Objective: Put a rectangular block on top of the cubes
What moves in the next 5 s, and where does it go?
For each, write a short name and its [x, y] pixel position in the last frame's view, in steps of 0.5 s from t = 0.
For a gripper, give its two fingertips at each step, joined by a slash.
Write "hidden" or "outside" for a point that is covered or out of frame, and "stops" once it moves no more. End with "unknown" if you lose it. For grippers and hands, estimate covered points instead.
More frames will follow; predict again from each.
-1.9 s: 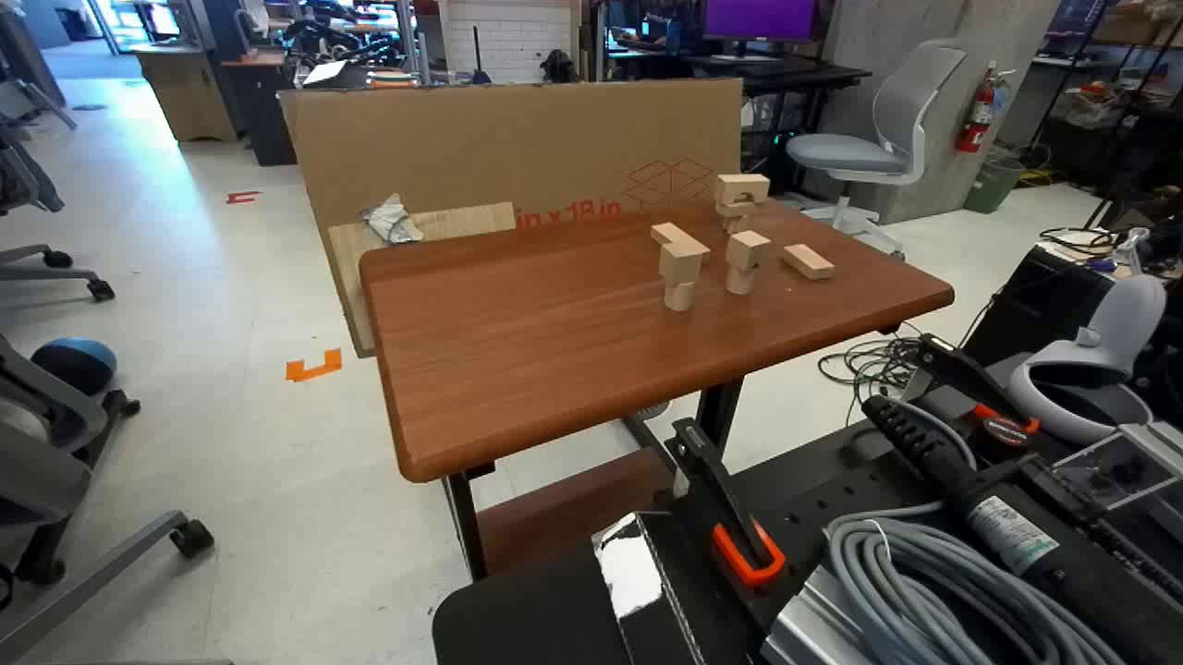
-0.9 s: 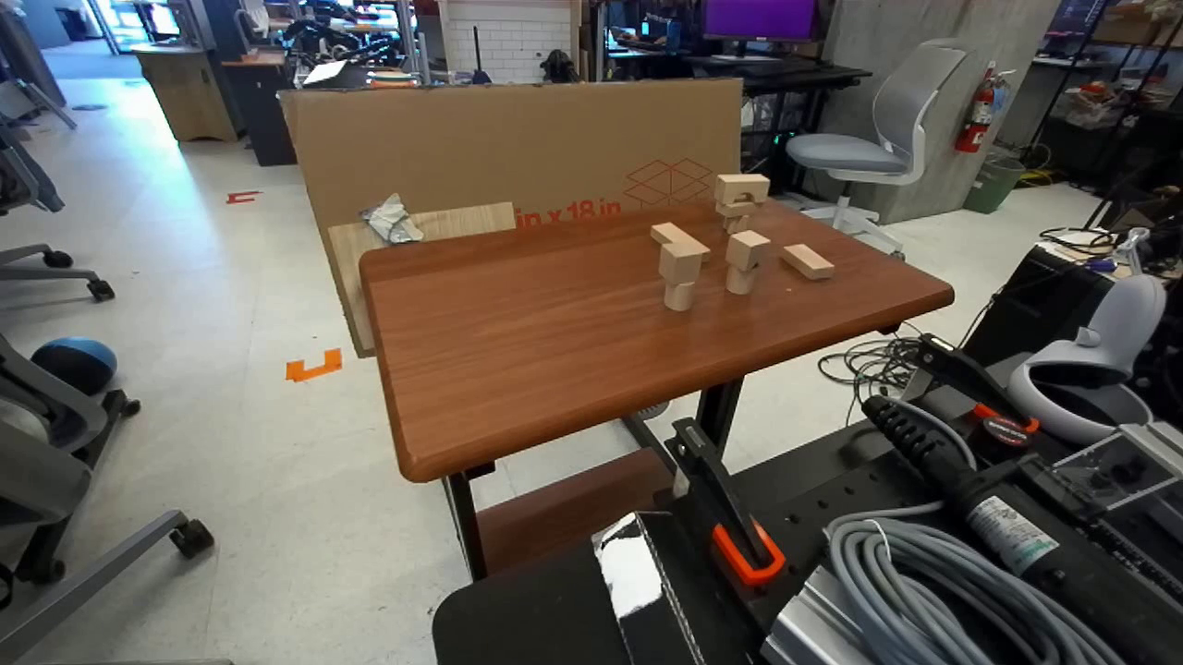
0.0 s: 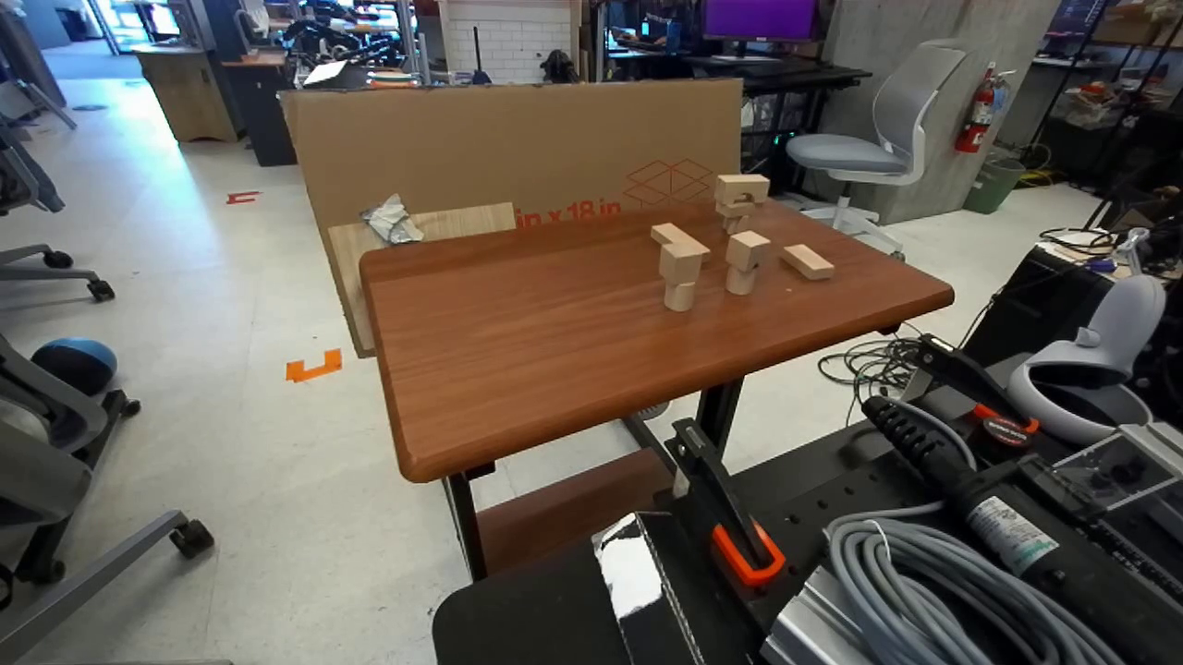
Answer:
long rectangular wooden block: [680, 242] [680, 242] [680, 242] [680, 242] [680, 242] [680, 242] [681, 242] [690, 242] [703, 237] [712, 220] [720, 179]
gripper: outside outside [766, 58]/[683, 61] [712, 133]/[639, 138] [703, 186]/[635, 195] [728, 213]/[662, 228] [719, 234]/[655, 255] [705, 243]/[673, 254] [718, 237]/[694, 246] [728, 219]/[707, 230] [725, 169]/[712, 185]

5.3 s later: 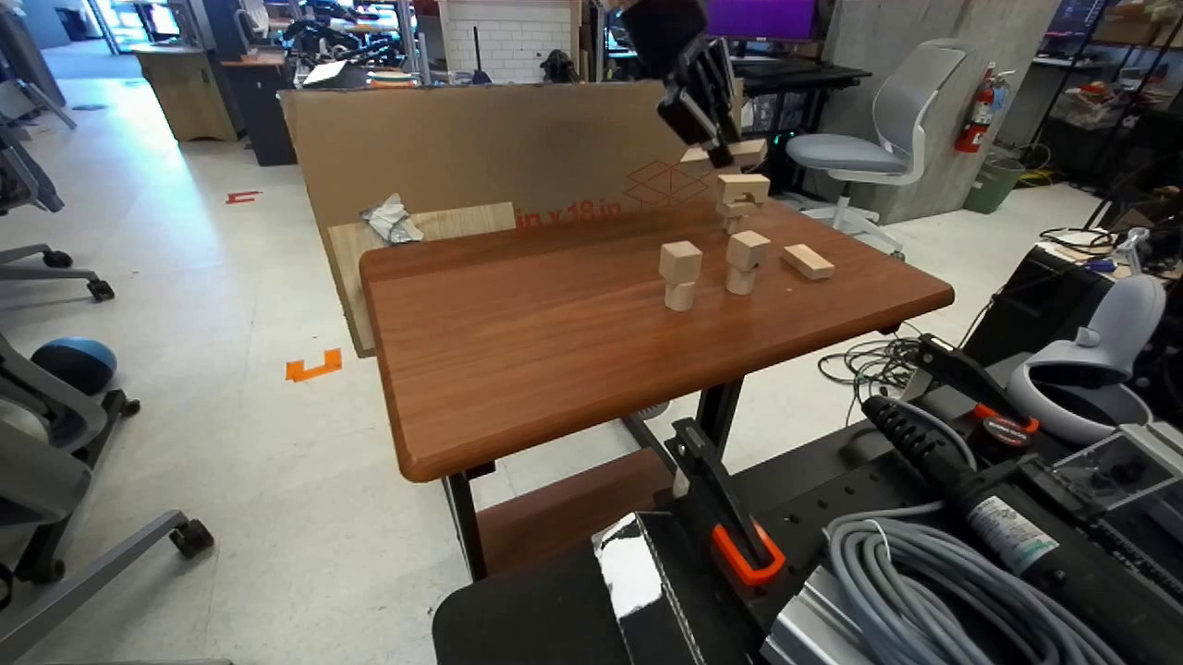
long rectangular wooden block: [725, 155] [741, 161] [754, 181] [754, 197] [756, 212] [748, 220] [734, 221] [718, 220] [705, 220] [711, 223] [716, 227]
gripper: [734, 148]/[726, 163] [765, 133]/[768, 145] [754, 173]/[766, 186] [752, 190]/[768, 201] [754, 208]/[773, 218] [746, 217]/[766, 227] [738, 219]/[757, 229] [716, 215]/[735, 226] [700, 213]/[716, 226] [710, 211]/[726, 225] [714, 214]/[730, 227]

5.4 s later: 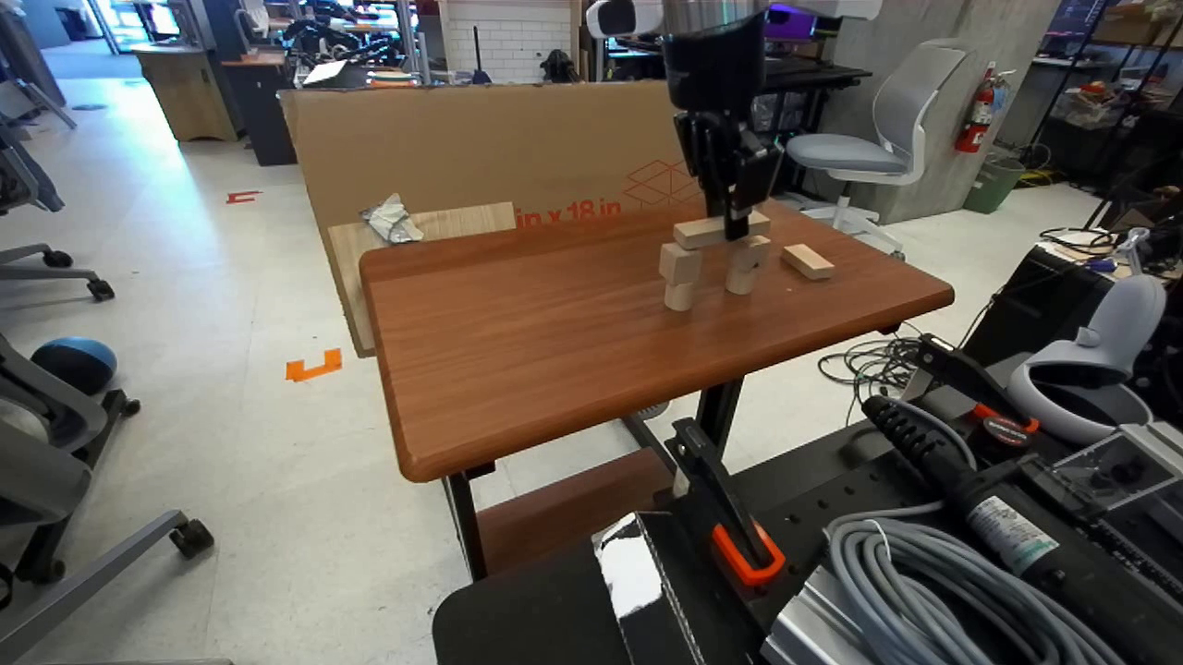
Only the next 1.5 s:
gripper: [719, 222]/[735, 235] [729, 224]/[756, 243] [721, 211]/[769, 247] [747, 139]/[764, 172]

